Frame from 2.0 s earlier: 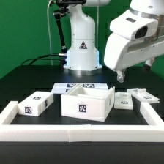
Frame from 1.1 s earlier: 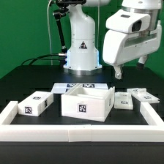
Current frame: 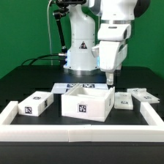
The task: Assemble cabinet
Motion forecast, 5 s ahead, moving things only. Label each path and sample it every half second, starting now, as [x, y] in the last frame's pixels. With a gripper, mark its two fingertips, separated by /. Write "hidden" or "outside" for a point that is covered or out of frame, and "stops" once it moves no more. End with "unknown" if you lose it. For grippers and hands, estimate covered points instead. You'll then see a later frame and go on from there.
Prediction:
white cabinet body: [88, 102] [88, 102] [88, 102] [88, 102] [88, 102] [88, 102] [88, 101] [95, 107] [104, 111] [116, 112] [128, 114]
gripper: [111, 84]/[116, 76] [104, 85]/[110, 78] [101, 90]/[107, 82] [102, 97]/[108, 88] [102, 100]/[108, 92] [105, 97]/[105, 95] [105, 96]/[105, 96] [103, 99]/[103, 98] [108, 103]/[108, 102] [117, 105]/[117, 104] [132, 106]/[132, 106]

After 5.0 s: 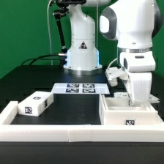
white cabinet door: [143, 96] [143, 96] [143, 96] [143, 96] [143, 96] [143, 96] [143, 96] [143, 96] [143, 96] [144, 96] [140, 93]
gripper: [132, 106]/[132, 106] [132, 107]/[132, 107] [133, 109]/[131, 105] [131, 98]/[126, 89] [135, 80]/[130, 74] [138, 83]/[132, 76] [148, 89]/[137, 81] [148, 92]/[137, 84] [145, 97]/[135, 89] [142, 94]/[139, 92] [140, 93]/[140, 92]

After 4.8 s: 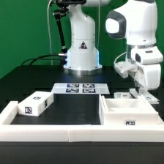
white cabinet door: [144, 96] [134, 87] [127, 84] [125, 85] [126, 87] [127, 89] [127, 89] [128, 90] [129, 92] [130, 94] [132, 97]
gripper: [141, 94]/[140, 93] [134, 85]/[133, 84] [121, 81]/[121, 80] [122, 82]/[122, 81] [123, 84]/[123, 83] [123, 86]/[123, 85] [124, 85]/[123, 85] [124, 86]/[124, 85] [126, 89]/[126, 88] [126, 90]/[126, 89] [127, 93]/[127, 92]

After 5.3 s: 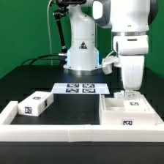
white cabinet door: [133, 101] [136, 105] stops
white cabinet door: [125, 100] [125, 100] [125, 100] [125, 100] [125, 100] [125, 100] [125, 100] [125, 100] [125, 100] [125, 99] [120, 91]
gripper: [128, 97]/[128, 96] [130, 102]/[130, 101] [131, 102]/[130, 101] [129, 93]/[127, 89] [128, 82]/[124, 77] [127, 87]/[124, 81] [129, 94]/[126, 86] [127, 99]/[125, 90] [126, 102]/[124, 93] [125, 98]/[125, 96] [124, 94]/[124, 93]

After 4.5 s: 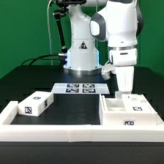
white cabinet door: [125, 99] [120, 91] [116, 85] [111, 87] [111, 88] [111, 90] stops
gripper: [125, 98]/[125, 96] [124, 94]/[124, 93] [117, 82]/[117, 82] [110, 84]/[110, 83] [111, 85]/[111, 85] [111, 88]/[111, 87] stops

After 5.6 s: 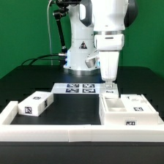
white cabinet door: [109, 91] [109, 91] [111, 91] [112, 92] [113, 95] [113, 97] [114, 100] [116, 104] [116, 105] stops
gripper: [109, 88]/[109, 88] [109, 88]/[109, 88] [111, 89]/[111, 88] [111, 89]/[111, 89] [112, 92]/[112, 91] [112, 92]/[111, 91] [113, 97]/[113, 96] [114, 102]/[114, 101] [114, 104]/[114, 103] [116, 106]/[115, 100] [114, 97]/[114, 89]

